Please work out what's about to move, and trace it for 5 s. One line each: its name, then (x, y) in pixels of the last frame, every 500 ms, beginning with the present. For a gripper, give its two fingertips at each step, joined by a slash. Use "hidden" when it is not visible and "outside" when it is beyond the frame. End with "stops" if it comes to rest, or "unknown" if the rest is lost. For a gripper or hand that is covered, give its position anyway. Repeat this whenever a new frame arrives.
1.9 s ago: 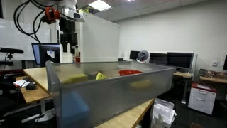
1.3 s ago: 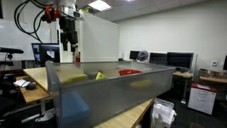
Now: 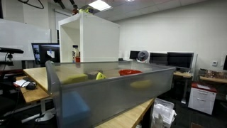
yellow snack packet: (84, 12) (84, 12) (84, 12) (84, 12) (84, 12) (84, 12) (84, 12) (82, 11) (77, 7) (67, 3) (59, 11)
gripper: (73, 5)/(65, 9) (78, 3)/(70, 7) (83, 8)/(75, 11) (86, 9)/(79, 12) (86, 10)/(79, 12) (86, 12)/(82, 13) (85, 13)/(83, 14) (84, 12)/(82, 13) (79, 5)/(76, 6) outside (58, 8)/(56, 9)

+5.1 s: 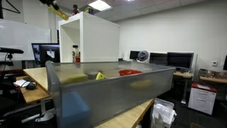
yellow snack packet: (59, 13) (59, 23) (66, 30) (71, 35) (75, 40) (78, 43) (79, 48) (79, 51) (79, 53) stops
gripper: (58, 10)/(55, 11) (59, 21)/(56, 22) (66, 28)/(63, 28) (71, 34)/(69, 35) (76, 38)/(74, 38) (79, 42)/(77, 42) (80, 47)/(79, 47) (81, 50)/(79, 50) (81, 52)/(79, 51) stops

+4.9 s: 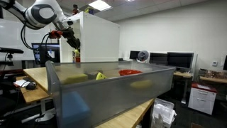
gripper: (81, 52)/(79, 52) (80, 56)/(75, 56) (79, 54)/(73, 54) (68, 43)/(62, 43) (64, 21)/(57, 23) (67, 7)/(59, 10) (72, 4)/(62, 7) (77, 2)/(67, 6) (82, 3)/(72, 7) (89, 2)/(80, 7) (93, 6)/(84, 10)

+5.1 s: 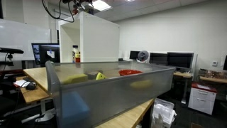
gripper: (93, 7)/(85, 10) (92, 11)/(84, 12) (89, 12)/(80, 12) (89, 12)/(80, 12) (89, 11)/(79, 12) (91, 12)/(80, 14) (94, 12)/(83, 14) (96, 9)/(86, 12) (95, 8)/(85, 11) (93, 10)/(83, 14) (92, 11)/(83, 15)

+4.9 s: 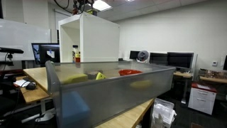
blue and yellow rectangular can: (92, 13) (90, 12) (89, 11) (89, 10) stops
gripper: (93, 11)/(83, 15) (89, 9)/(79, 13) (84, 7)/(72, 9) (83, 7)/(72, 9) (81, 1)/(70, 3) outside (84, 3)/(77, 8) outside/(82, 5) outside/(86, 5) outside/(87, 4) outside/(86, 2)

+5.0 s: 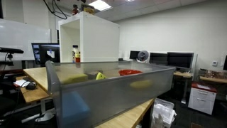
blue and yellow rectangular can: (88, 10) (87, 10) (87, 10) (87, 10) (84, 9) (78, 7) (68, 3) (58, 2) (52, 11) (53, 22) (57, 28)
gripper: outside/(86, 2) (87, 4)/(84, 9) (88, 9)/(85, 13) (87, 12)/(85, 14) (86, 11)/(83, 13) (79, 5)/(75, 7) outside outside (54, 7)/(48, 8) (56, 22)/(49, 22) (61, 27)/(54, 26)

